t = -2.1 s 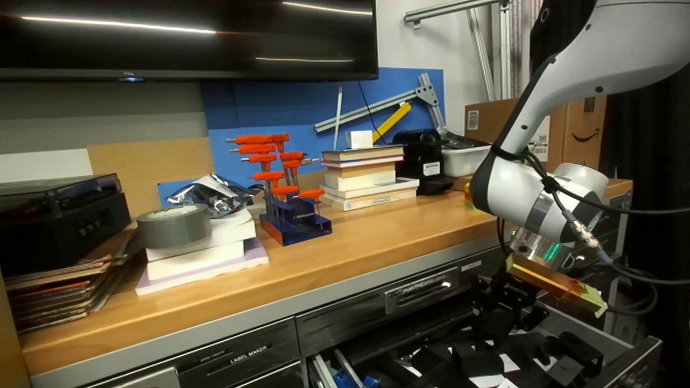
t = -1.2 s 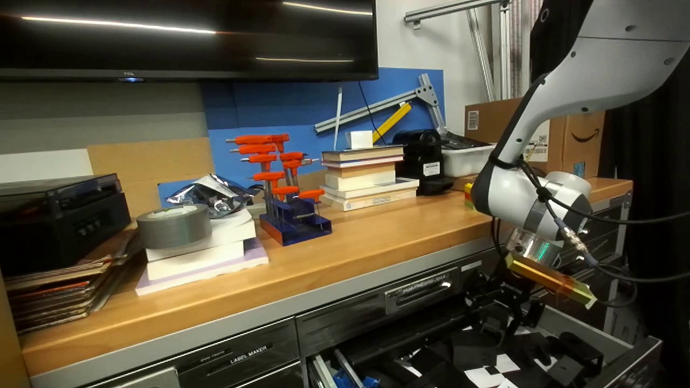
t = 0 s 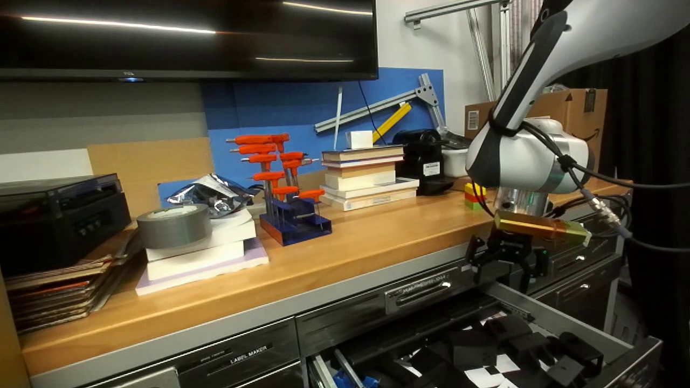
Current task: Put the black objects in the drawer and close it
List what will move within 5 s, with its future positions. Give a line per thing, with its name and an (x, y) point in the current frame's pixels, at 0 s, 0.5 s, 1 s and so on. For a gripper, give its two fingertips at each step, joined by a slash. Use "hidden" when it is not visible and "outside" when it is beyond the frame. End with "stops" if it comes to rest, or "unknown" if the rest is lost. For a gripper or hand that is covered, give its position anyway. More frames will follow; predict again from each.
black plastic piece: (473, 349) (473, 349) (473, 349) (473, 349) (473, 349) (473, 349) (473, 349) (473, 349) (473, 349) (465, 343) (456, 337)
black metal drawer: (481, 362) (481, 362) (481, 362) (481, 362) (481, 362) (481, 362) (481, 362) (481, 362) (481, 362) (470, 361) (459, 359)
gripper: (521, 292)/(479, 284) (539, 281)/(490, 279) (548, 284)/(491, 282) (571, 323)/(504, 321) (609, 357)/(536, 347) (571, 349)/(514, 327) (576, 374)/(520, 347) outside/(523, 368) outside outside outside/(521, 379)

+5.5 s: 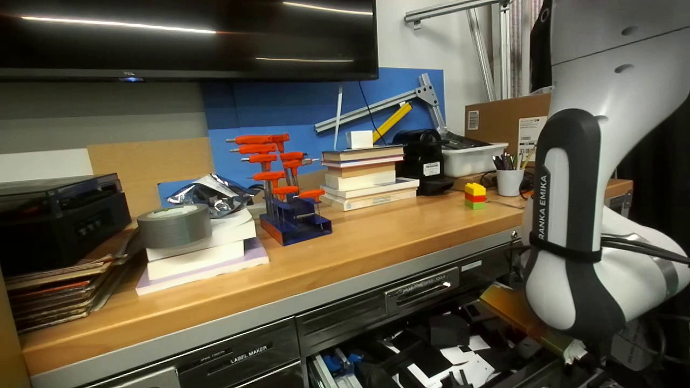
black metal drawer: (448, 358) (431, 354) (416, 350) (411, 348) (411, 348) (411, 348) (411, 348) (410, 344) (409, 341) stops
gripper: (568, 373)/(521, 341) (550, 342)/(506, 315) (516, 321)/(478, 298) (532, 308)/(490, 292) (570, 327)/(518, 316) (562, 341)/(507, 332) (582, 364)/(524, 353) (582, 370)/(525, 356) (563, 363)/(514, 350) (533, 348)/(492, 334) (536, 346)/(494, 334)

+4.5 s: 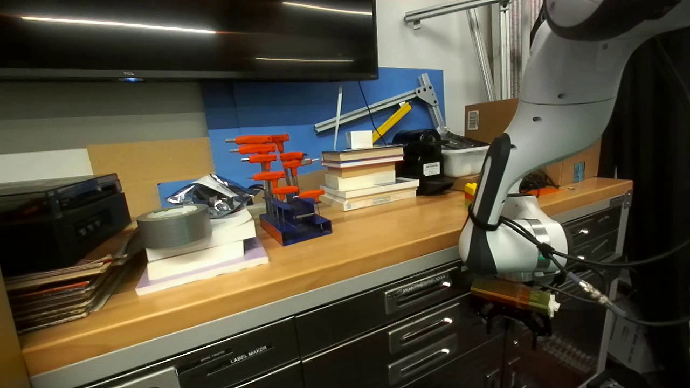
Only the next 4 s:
gripper: (534, 348)/(492, 334) (536, 347)/(494, 335) (553, 341)/(506, 333) (544, 299)/(495, 302) (509, 236)/(467, 246) (497, 198)/(461, 209) (517, 173)/(478, 186) (550, 149)/(507, 161) (556, 146)/(513, 158)

